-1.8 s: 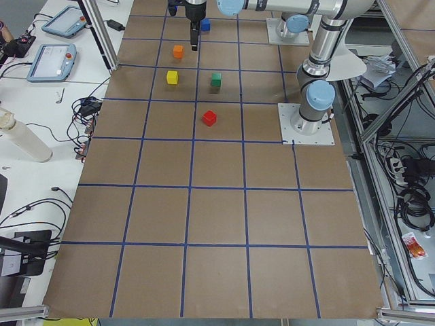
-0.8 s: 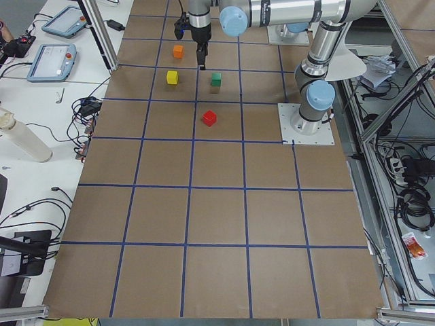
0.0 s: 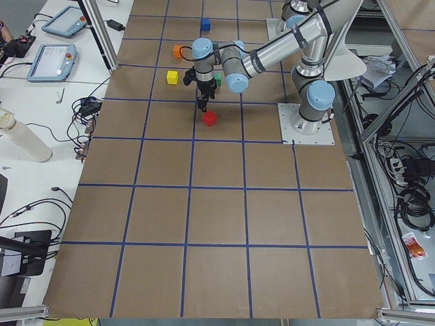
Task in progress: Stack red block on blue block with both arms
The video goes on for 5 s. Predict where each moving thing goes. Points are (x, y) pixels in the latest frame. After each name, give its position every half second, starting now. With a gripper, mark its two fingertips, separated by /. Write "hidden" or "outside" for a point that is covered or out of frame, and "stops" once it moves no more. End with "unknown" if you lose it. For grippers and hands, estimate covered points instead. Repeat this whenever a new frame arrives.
red block: (209, 118) (209, 118) (210, 118) (202, 108) (199, 90) (197, 71) (196, 62) stops
robot's left gripper: (205, 112)/(213, 100) (205, 120)/(214, 108) (208, 123)/(214, 115) (199, 114)/(203, 107) (189, 85)/(192, 78) (194, 68)/(195, 61) (198, 68)/(198, 62) (195, 69)/(196, 59) (187, 64)/(189, 51) (193, 63)/(197, 50) (198, 54)/(202, 41)

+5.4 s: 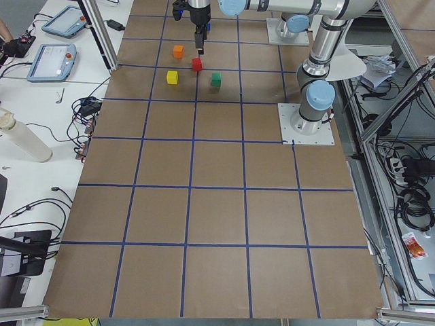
red block: (196, 65) (196, 65) (196, 65) (196, 65) (196, 65) (196, 65) (196, 65) (196, 62) (194, 40) (192, 18) hidden
robot's right gripper: (204, 6)/outside (198, 23)/(199, 13) (198, 38)/(197, 29) (198, 51)/(196, 42) (199, 62)/(197, 53) (200, 65)/(198, 56) (200, 68)/(197, 59) (200, 68)/(199, 62) (199, 54)/(198, 48) (194, 22)/(194, 17) (195, 7)/(196, 2)

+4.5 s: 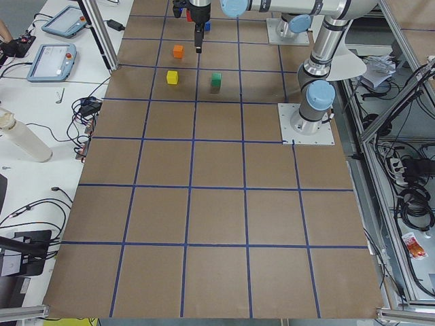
robot's right gripper: (194, 19)/(194, 15) (196, 6)/(196, 2) (200, 7)/(200, 3) (200, 12)/(199, 7) (202, 16)/(201, 12) (204, 18)/(203, 14) stops

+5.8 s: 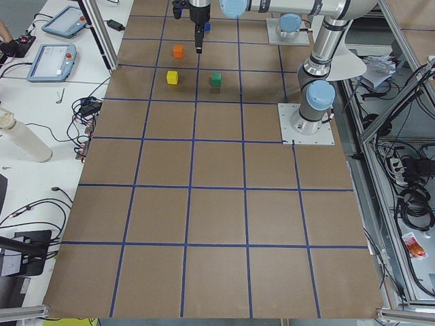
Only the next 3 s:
robot's right gripper: (205, 8)/(204, 0) outside outside outside stops

